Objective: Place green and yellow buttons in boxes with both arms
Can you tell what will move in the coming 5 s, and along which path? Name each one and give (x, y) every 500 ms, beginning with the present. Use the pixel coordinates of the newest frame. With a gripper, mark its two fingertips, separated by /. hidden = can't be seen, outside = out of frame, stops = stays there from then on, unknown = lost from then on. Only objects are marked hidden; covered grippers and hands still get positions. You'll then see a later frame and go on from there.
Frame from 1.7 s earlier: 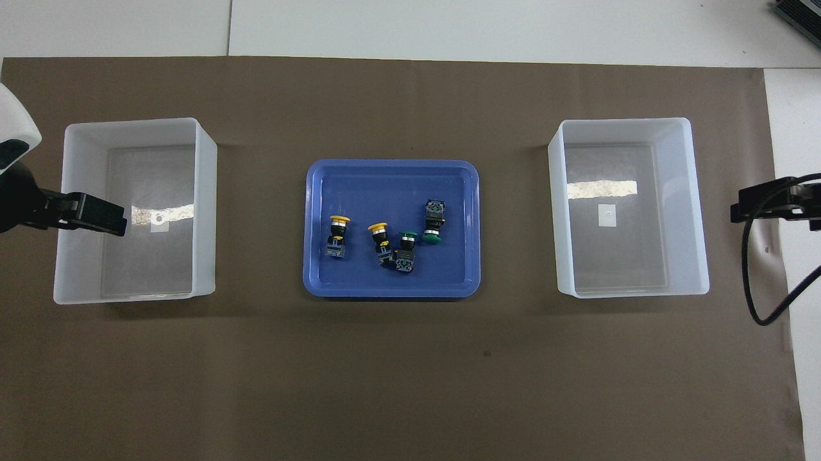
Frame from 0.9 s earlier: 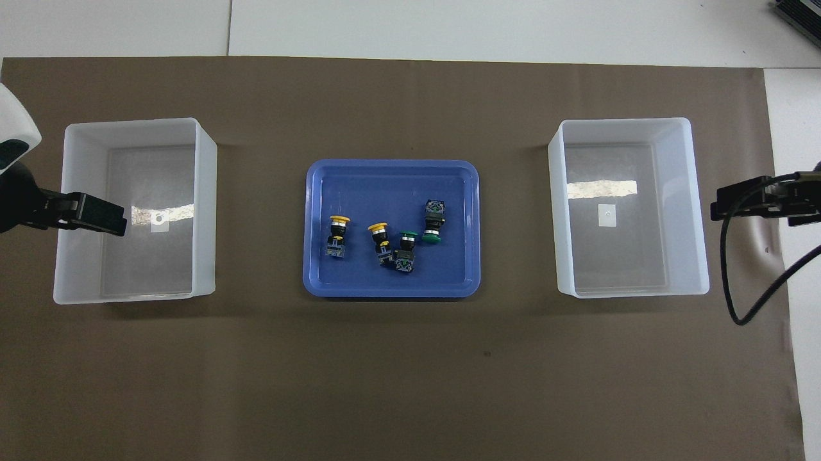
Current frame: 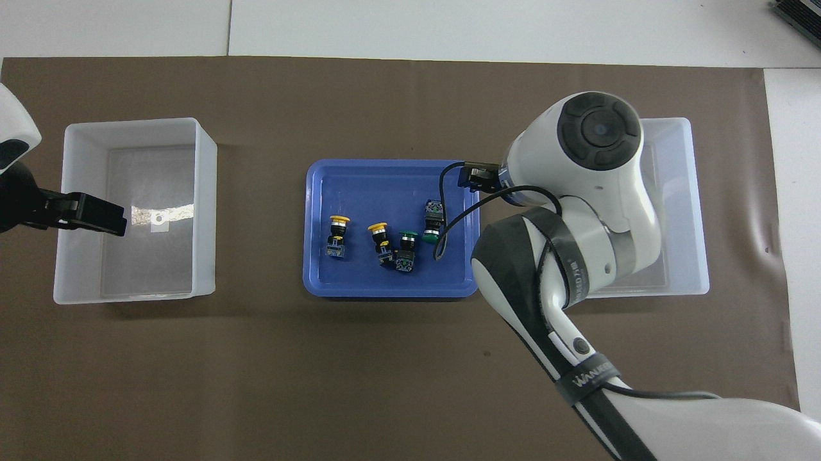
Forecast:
yellow button: (337, 237) (337, 237) (337, 237) (337, 237) (337, 237) (337, 237) (337, 237) (337, 237) hidden hidden (229, 171)
green button: (434, 222) (434, 222) hidden hidden hidden (565, 174) (632, 171) (629, 181) (622, 187) hidden hidden
robot's left gripper: (116, 227)/(43, 222) (116, 227)/(43, 222) (116, 227)/(43, 222) (116, 227)/(43, 222) (127, 215)/(54, 209) (222, 209)/(161, 197) (304, 219)/(253, 212) (344, 228)/(298, 222) (366, 241)/(326, 235) (344, 225)/(328, 225) (240, 171)/(222, 173)
robot's right gripper: (526, 196)/(474, 186) (469, 214)/(423, 208) (455, 217)/(419, 215) (448, 217)/(424, 216) (463, 203)/(443, 201) (594, 153)/(571, 152) (652, 166)/(631, 166) (643, 174)/(623, 174) (652, 175)/(615, 176) (638, 163)/(589, 162) (539, 184)/(490, 171)

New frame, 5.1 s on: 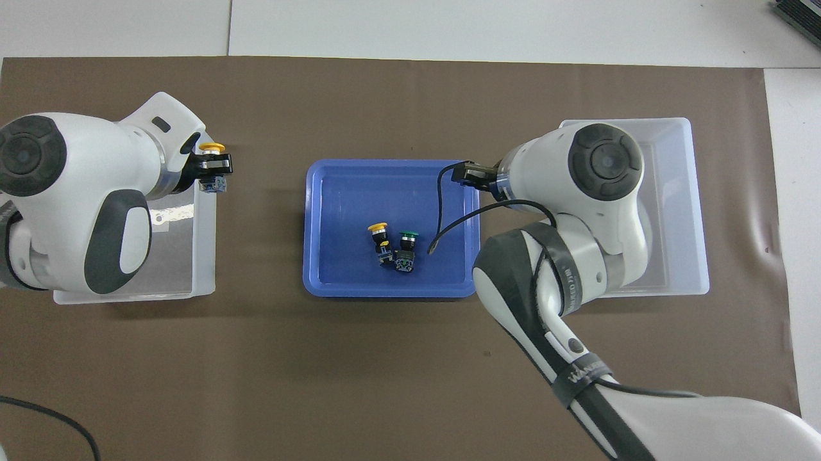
yellow button: (213, 168) (146, 158) (149, 156) (161, 156) (170, 159) (172, 160) (172, 160) (172, 160) (172, 160) (172, 160) hidden
yellow button: (381, 243) (381, 243) (381, 243) (381, 243) (381, 243) (381, 243) (381, 243) (381, 243) (380, 241) (372, 223) (245, 164)
green button: (405, 252) (405, 252) (405, 252) hidden (421, 239) (528, 206) (618, 206) (622, 230) (611, 236) stops
robot's left gripper: (224, 167)/(205, 170) (154, 158)/(136, 160) (152, 158)/(136, 159) (170, 156)/(154, 157) (176, 150)/(131, 152) (171, 156)/(121, 157) (269, 169)/(221, 174) (374, 215)/(329, 227) (403, 245)/(365, 253) (371, 223)/(356, 228) (257, 166)/(240, 172)
robot's right gripper: (515, 192)/(467, 179) (444, 236)/(400, 222) (441, 245)/(398, 235) (433, 249)/(397, 241) (428, 238)/(413, 235) (535, 188)/(517, 186) (644, 186)/(626, 188) (630, 222)/(614, 224) (642, 220)/(602, 223) (662, 191)/(612, 191) (705, 188)/(647, 189)

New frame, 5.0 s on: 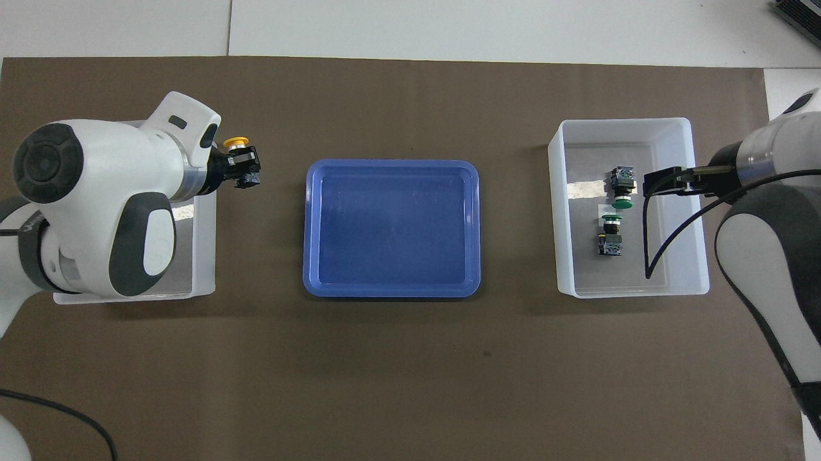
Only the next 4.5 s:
yellow button: (240, 161) (161, 155) (131, 156) (144, 162) (151, 165) stops
robot's left gripper: (252, 165)/(236, 170) (152, 153)/(135, 156) (139, 160)/(122, 163) (149, 162)/(134, 165) (159, 157)/(114, 163) (154, 157)/(105, 162) (171, 187)/(114, 183) (111, 190)/(42, 185) (105, 202)/(35, 197) (104, 206)/(34, 201)
robot's right gripper: (706, 189)/(649, 189) (755, 192)/(689, 189) (812, 218)/(738, 213) (808, 225)/(733, 221) stops

